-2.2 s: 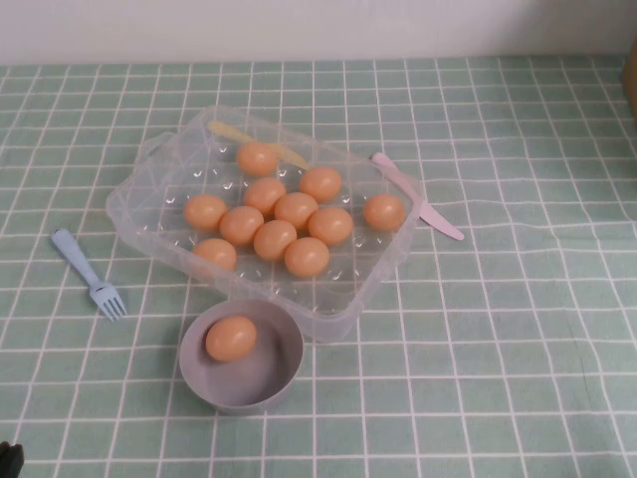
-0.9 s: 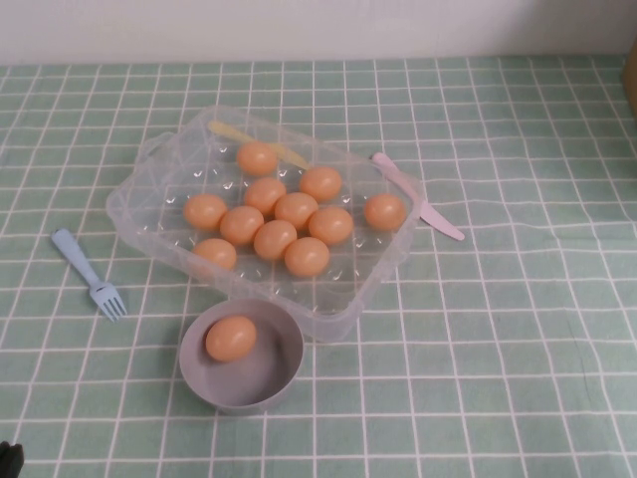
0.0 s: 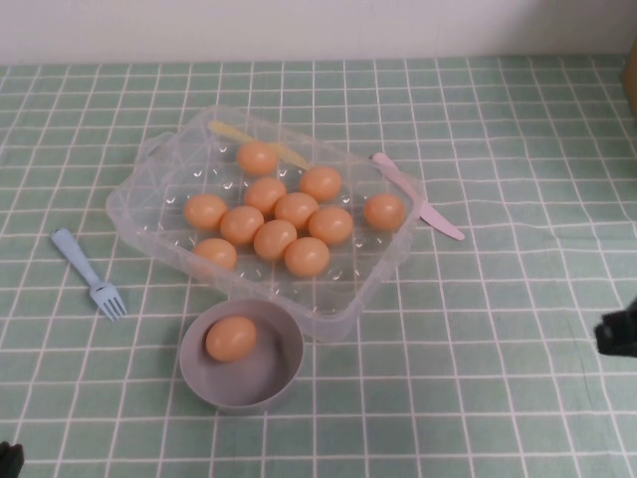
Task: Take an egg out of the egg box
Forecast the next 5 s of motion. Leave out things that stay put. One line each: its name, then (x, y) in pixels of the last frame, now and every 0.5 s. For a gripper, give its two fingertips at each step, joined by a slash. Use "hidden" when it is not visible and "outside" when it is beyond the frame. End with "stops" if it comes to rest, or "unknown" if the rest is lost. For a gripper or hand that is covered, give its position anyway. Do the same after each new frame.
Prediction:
brown egg: (307, 257) (307, 257) (307, 257) (307, 257) (307, 257) (307, 257) (307, 257) (307, 258) (314, 224) (284, 282) (261, 348)
robot's right gripper: (608, 340)/(608, 340) (404, 263)/(405, 263) (314, 262)/(352, 251) (291, 249)/(339, 251) (280, 261)/(332, 262) (279, 251)/(331, 251) (281, 259)/(331, 259) (285, 260)/(328, 259) (292, 236)/(333, 234) (261, 295)/(306, 277) (245, 377)/(285, 354)

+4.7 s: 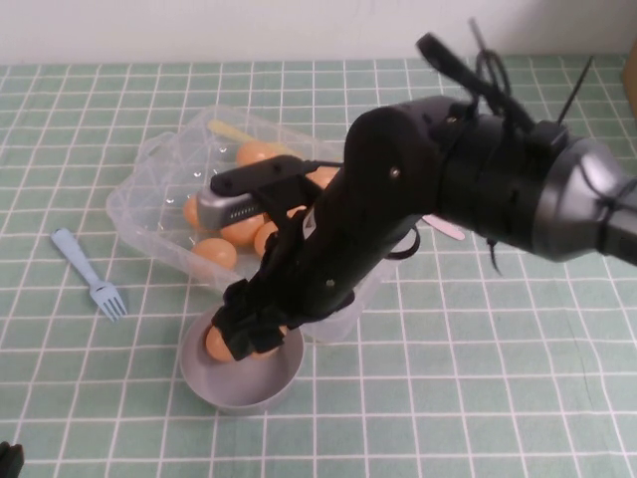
brown egg: (262, 336) (260, 356) (258, 375) (258, 381) (257, 384) stops
robot's right gripper: (240, 343)/(283, 321) (244, 384)/(283, 360) (240, 385)/(278, 361) (240, 389)/(279, 363) (228, 354)/(271, 324) (357, 311)/(358, 310) (500, 386)/(500, 385) (543, 356)/(543, 356) outside outside outside

